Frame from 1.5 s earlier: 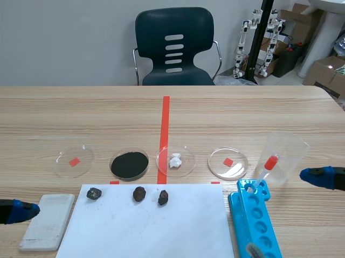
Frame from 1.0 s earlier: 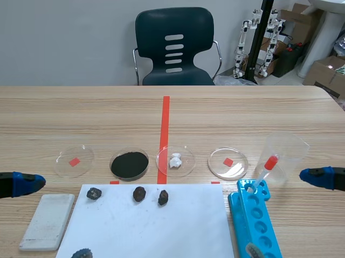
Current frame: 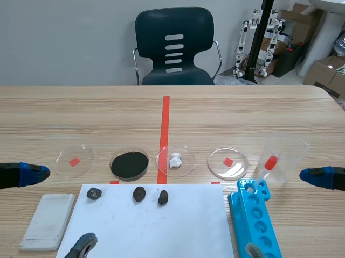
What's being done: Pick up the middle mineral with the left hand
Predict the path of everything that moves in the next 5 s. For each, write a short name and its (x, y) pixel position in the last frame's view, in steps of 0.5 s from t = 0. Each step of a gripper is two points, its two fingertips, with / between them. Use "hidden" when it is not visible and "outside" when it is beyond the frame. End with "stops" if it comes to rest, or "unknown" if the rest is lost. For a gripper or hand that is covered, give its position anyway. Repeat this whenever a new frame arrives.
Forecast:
robot's left gripper: (47, 177)/(86, 231) (96, 177)/(143, 204) (111, 180)/(160, 186) (121, 184)/(168, 184) (114, 183)/(160, 185) (124, 185)/(163, 194) (118, 188)/(154, 201) (128, 186)/(161, 204) (132, 175)/(163, 196) (124, 177)/(153, 197) (117, 184)/(145, 203)

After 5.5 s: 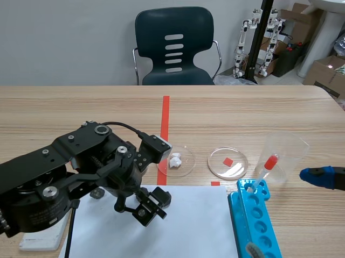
dark brown oval mineral: (142, 196) (142, 196) (142, 196) (142, 196) (142, 196) hidden hidden hidden hidden (61, 138) (57, 157)
robot's left gripper: (127, 186)/(150, 204) (131, 179)/(154, 197) (135, 184)/(158, 200) (129, 188)/(153, 204) (133, 187)/(154, 203) (140, 192)/(148, 197) (140, 192)/(147, 197) (138, 190)/(145, 195) (122, 165)/(131, 168) (74, 144)/(85, 147) (49, 163)/(61, 168)

